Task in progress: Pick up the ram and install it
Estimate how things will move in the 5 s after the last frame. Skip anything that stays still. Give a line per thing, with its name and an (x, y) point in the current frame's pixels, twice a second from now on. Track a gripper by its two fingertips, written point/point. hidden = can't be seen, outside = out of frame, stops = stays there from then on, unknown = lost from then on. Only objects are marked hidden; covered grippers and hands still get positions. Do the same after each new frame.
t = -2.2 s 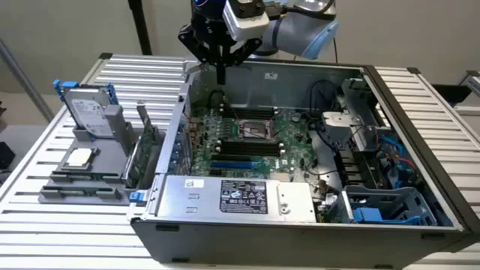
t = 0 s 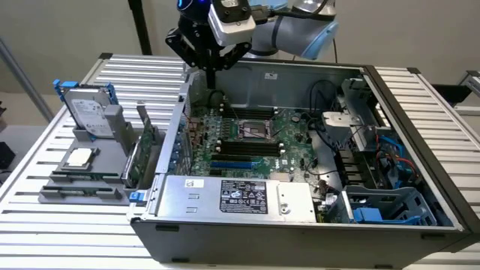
gripper: (212, 87)/(212, 87) (200, 92)/(200, 92) (188, 97)/(188, 97) (174, 101)/(174, 101) (159, 104)/(159, 104) (144, 107)/(144, 107) (130, 109)/(130, 109) (116, 112)/(116, 112) (102, 115)/(102, 115) (88, 117)/(88, 117) (75, 120)/(75, 120)

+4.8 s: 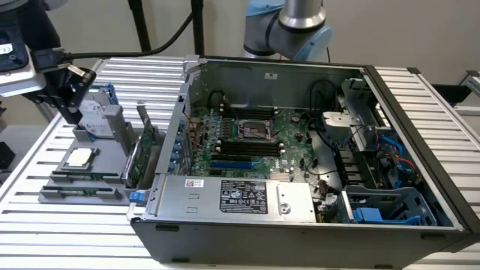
gripper: (80, 119)/(80, 119) (67, 122)/(67, 122) (55, 125)/(55, 125) (50, 126)/(50, 126) stops

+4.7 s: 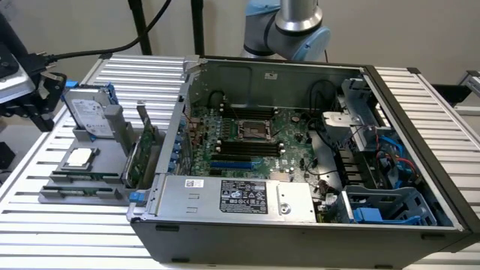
gripper: (50, 127)/(50, 127) (50, 128)/(50, 128) (51, 129)/(51, 129) (51, 131)/(51, 131) (51, 132)/(51, 132) (52, 134)/(52, 134) (52, 136)/(52, 136) (53, 138)/(53, 138) (54, 140)/(54, 140) stops

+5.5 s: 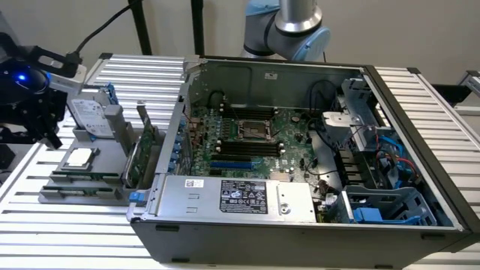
gripper: (55, 145)/(55, 145) (56, 147)/(56, 147) (56, 148)/(56, 148) (57, 151)/(57, 151) (58, 155)/(58, 155) (62, 161)/(62, 161) (67, 165)/(67, 165) (77, 149)/(51, 188) (78, 154)/(52, 193) (79, 157)/(55, 196) (81, 160)/(58, 199)

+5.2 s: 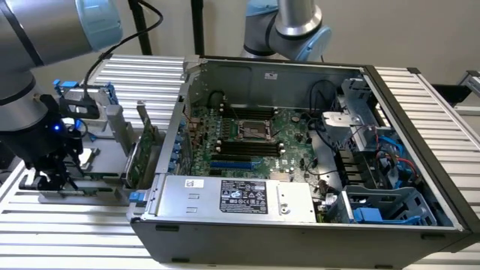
gripper: (81, 161)/(59, 200) (82, 164)/(61, 202) (83, 166)/(63, 204) (85, 167)/(67, 205) (86, 169)/(68, 206) (87, 170)/(69, 207) (87, 171)/(70, 209) (81, 193)/(81, 193) stops

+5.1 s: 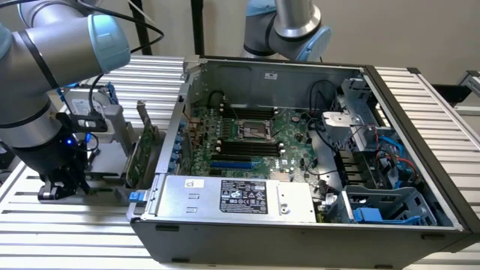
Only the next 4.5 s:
green RAM stick: (79, 191) (79, 191) (79, 191) (79, 191) (79, 191) (77, 190) (75, 187) (72, 183) (67, 175) (65, 170)
gripper: (81, 194)/(81, 194) (81, 194)/(81, 194) (81, 194)/(81, 194) (81, 194)/(81, 194) (81, 193)/(81, 193) (80, 193)/(80, 193) (79, 190)/(79, 190) (76, 186)/(76, 186) (72, 179)/(72, 179) (68, 172)/(68, 172)

